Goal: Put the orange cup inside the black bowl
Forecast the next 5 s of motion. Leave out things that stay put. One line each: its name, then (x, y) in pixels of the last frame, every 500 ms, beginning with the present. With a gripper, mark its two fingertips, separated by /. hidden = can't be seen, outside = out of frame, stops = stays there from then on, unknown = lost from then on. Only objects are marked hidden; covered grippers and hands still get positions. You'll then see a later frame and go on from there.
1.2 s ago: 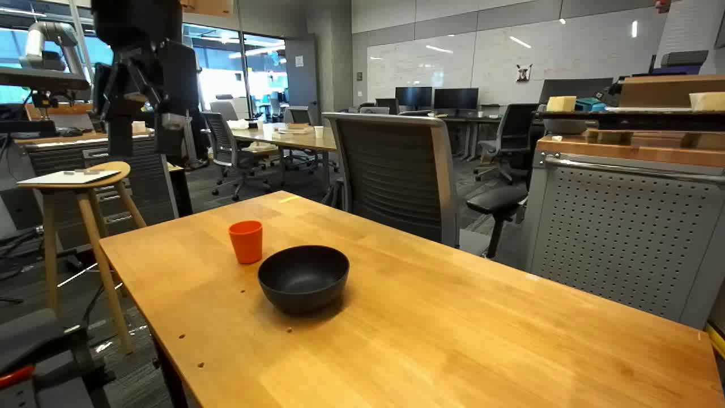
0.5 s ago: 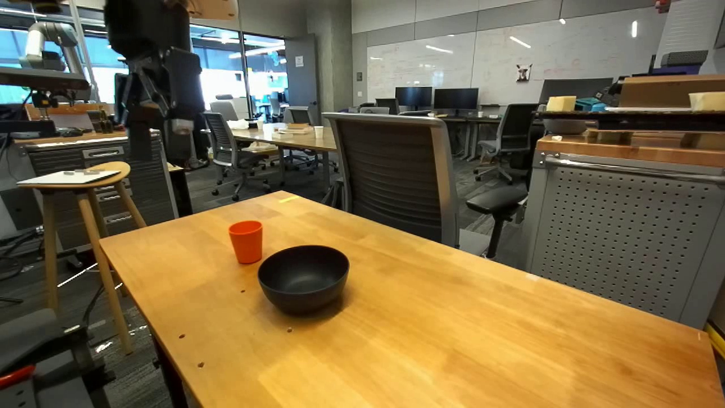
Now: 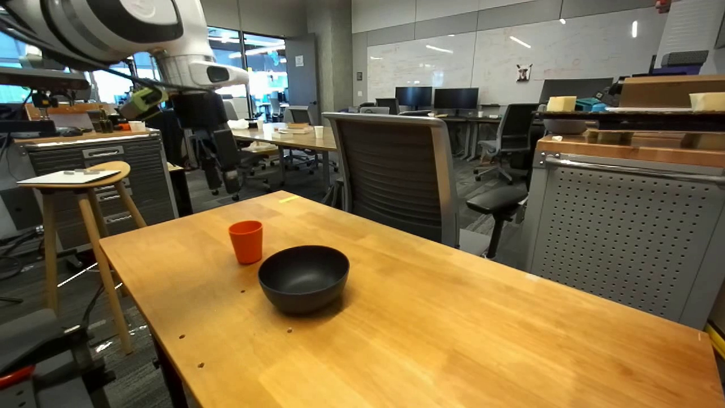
orange cup: (246, 241) (246, 242) (248, 243) (245, 245) (225, 256) (205, 268) (201, 263) (219, 243) (253, 207) (300, 198) (306, 239)
gripper: (234, 191)/(217, 189) (264, 221)/(252, 215) (269, 244)/(262, 233) (255, 246)/(255, 231) (229, 264)/(237, 247) (217, 279)/(224, 266) (220, 272)/(221, 271) (236, 252)/(236, 251) (269, 200)/(269, 200) (317, 173)/(317, 172) (319, 223)/(320, 222)

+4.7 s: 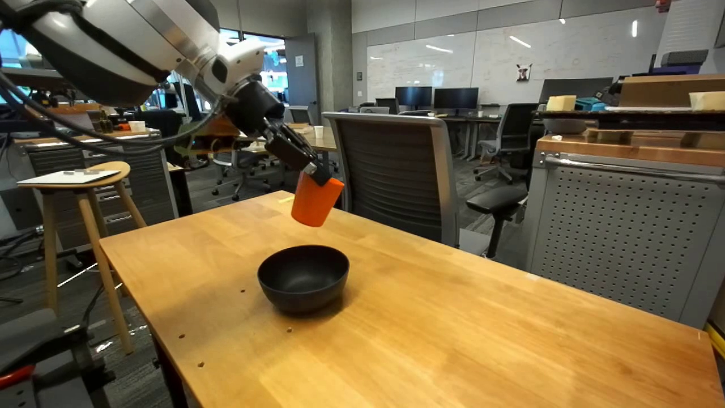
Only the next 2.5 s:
orange cup: (316, 198) (303, 256) (306, 271) (302, 272) (297, 273) (294, 274)
gripper: (327, 181)/(328, 180) (310, 246)/(310, 245) (312, 264)/(313, 262) (301, 248)/(311, 236) (271, 194)/(278, 183) (243, 193)/(239, 181)

